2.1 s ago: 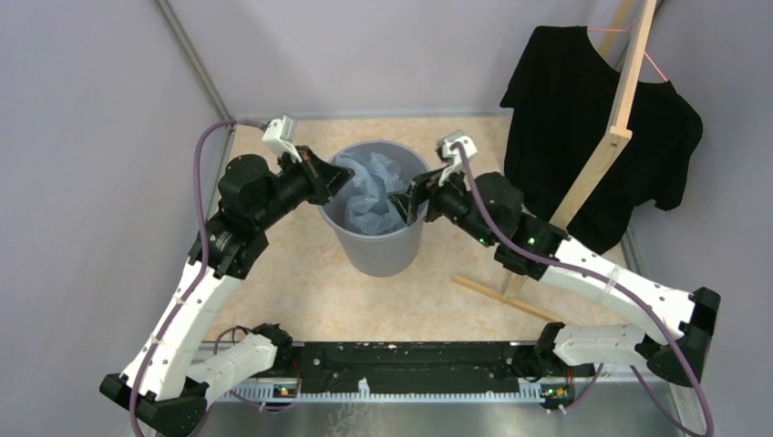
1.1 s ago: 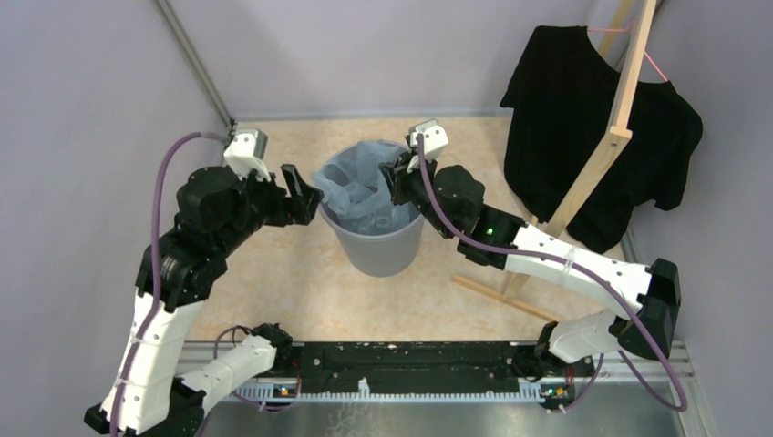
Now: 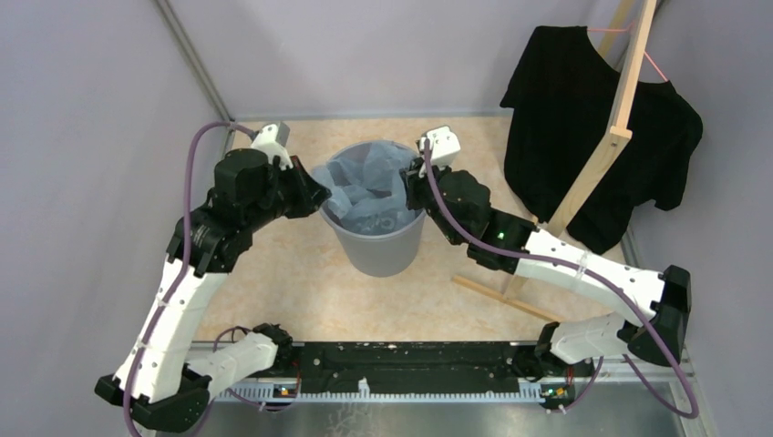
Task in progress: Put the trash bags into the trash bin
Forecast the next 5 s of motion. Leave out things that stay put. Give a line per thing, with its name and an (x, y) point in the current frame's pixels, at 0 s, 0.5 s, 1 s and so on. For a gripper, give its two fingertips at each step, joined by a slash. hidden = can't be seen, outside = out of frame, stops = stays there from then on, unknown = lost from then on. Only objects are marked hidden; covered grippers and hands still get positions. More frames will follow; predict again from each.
translucent blue trash bag: (365, 190) (365, 188) (367, 189) (374, 181) (372, 186) (369, 187) (369, 188) (367, 189) (366, 191) (363, 206) (368, 206)
robot's left gripper: (328, 191)/(328, 191) (288, 198)/(288, 198) (271, 207)/(271, 207) (265, 171)/(265, 171) (270, 194)/(273, 194) (278, 208)/(313, 202) (310, 207)/(330, 199) (316, 198)/(316, 198) (288, 212)/(288, 212) (283, 231)/(283, 231) (296, 231)/(301, 230)
robot's right gripper: (401, 169)/(401, 169) (432, 181)/(432, 181) (453, 196)/(454, 196) (468, 174)/(473, 173) (460, 191)/(472, 189) (428, 201)/(455, 201) (426, 194)/(438, 194) (423, 191)/(428, 191) (459, 200)/(459, 200) (458, 230)/(458, 230) (454, 224)/(460, 223)

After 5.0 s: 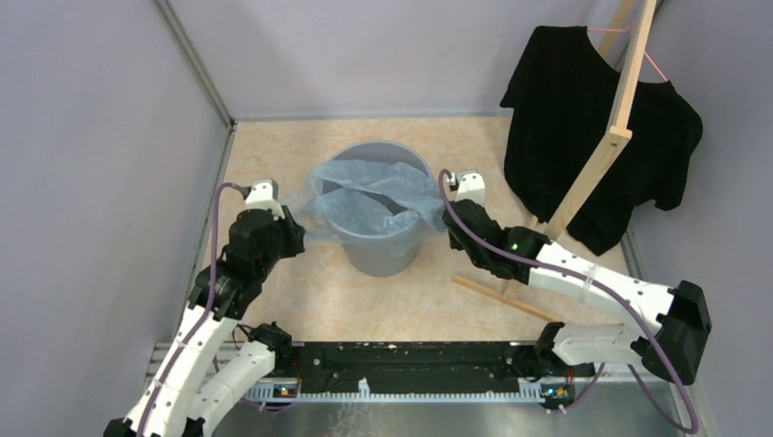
robot's left gripper: (296, 230)/(302, 229) (294, 227)/(297, 227) (295, 226)/(297, 226) (295, 226)/(296, 226) (301, 223)/(305, 223) (303, 222)/(309, 221) (252, 205)/(293, 199) (271, 180)/(305, 176) (302, 173)/(303, 173) (312, 184)/(312, 184) (322, 200)/(322, 200)
robot's right gripper: (453, 224)/(461, 223) (429, 206)/(461, 185) (389, 204)/(414, 176) (419, 156)/(419, 156) (432, 130)/(432, 129) (422, 132)/(423, 132) (417, 140)/(418, 140) (420, 143)/(422, 143) stops

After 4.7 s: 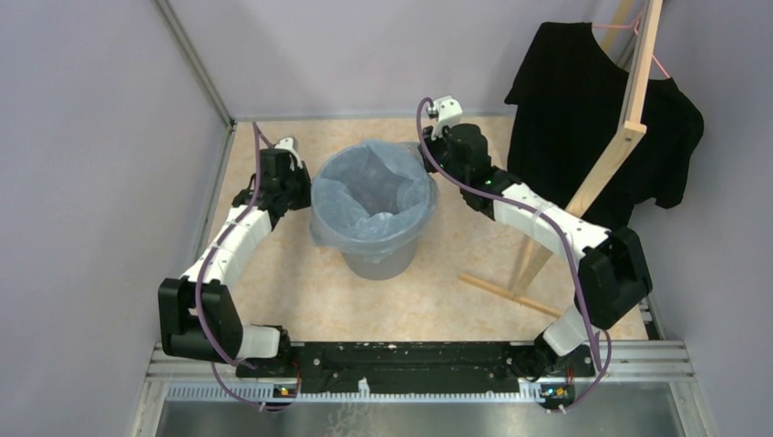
translucent blue trash bag: (373, 199) (375, 201) (374, 203) (370, 205) (367, 205) (367, 206) (366, 206) (367, 206) (367, 206) (368, 210) (369, 215)
robot's left gripper: (318, 196)/(318, 196) (321, 216)/(321, 216) (312, 215)/(316, 214) (296, 214)/(316, 210) (290, 218)/(314, 213) (305, 223)/(320, 220) (306, 222)/(319, 220) (267, 219)/(290, 211) (250, 183)/(285, 178) (297, 209)/(322, 210) (313, 206)/(325, 206)
robot's right gripper: (419, 146)/(422, 146) (422, 154)/(424, 153) (417, 155)/(438, 148) (432, 154)/(464, 146) (428, 199)/(454, 192) (436, 223)/(439, 222) (434, 232)/(437, 231) (433, 219)/(451, 216) (435, 218)/(455, 213) stops

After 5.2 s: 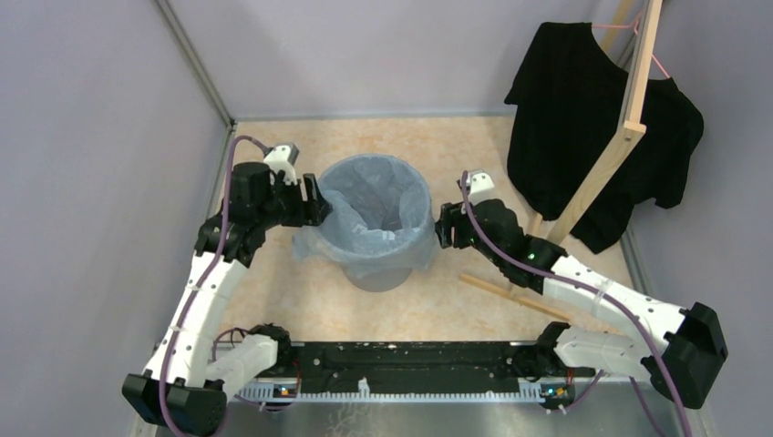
robot's left gripper: (306, 206)/(330, 207) (270, 212)/(303, 213) (293, 240)/(300, 239) (322, 255)/(325, 254) (328, 259)/(331, 257) (327, 264)/(330, 262) (326, 261)/(329, 259) (322, 261)/(328, 258) (317, 262)/(327, 255) (297, 260)/(322, 243) (261, 250)/(287, 229)
robot's right gripper: (435, 224)/(455, 218) (425, 175)/(451, 164) (355, 227)/(368, 214) (352, 252)/(361, 242) (358, 218)/(379, 203) (363, 237)/(375, 228) (352, 240)/(365, 231) (348, 235)/(370, 219) (357, 196)/(389, 173) (407, 263)/(434, 236) (401, 281)/(429, 262)

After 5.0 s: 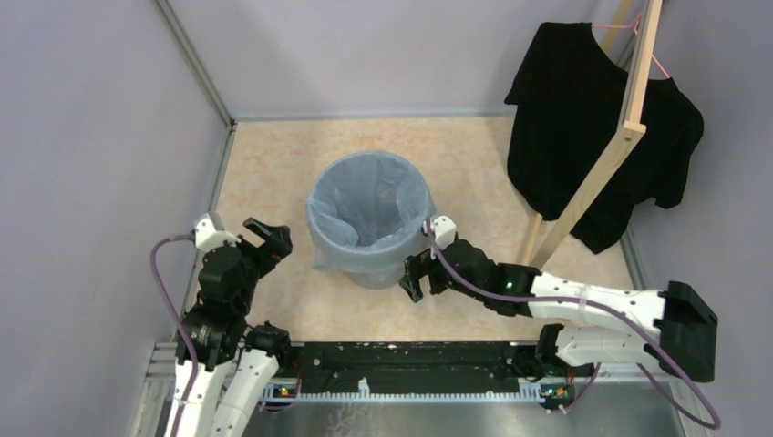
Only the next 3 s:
translucent blue trash bag: (370, 212) (347, 192) (327, 161) (299, 130) (263, 106) stops
grey trash bin: (371, 218) (347, 199) (327, 171) (299, 141) (265, 118) stops
robot's left gripper: (259, 247)/(286, 227) (238, 226)/(271, 213) (239, 238)/(274, 228) (238, 240)/(273, 231) (242, 238)/(277, 228) (243, 237)/(279, 226) (248, 232)/(284, 224)
robot's right gripper: (400, 280)/(429, 261) (366, 256)/(397, 247) (327, 224)/(360, 218) (306, 191)/(336, 183) (283, 197)/(308, 182) (324, 196)/(352, 179) (381, 224)/(412, 198)

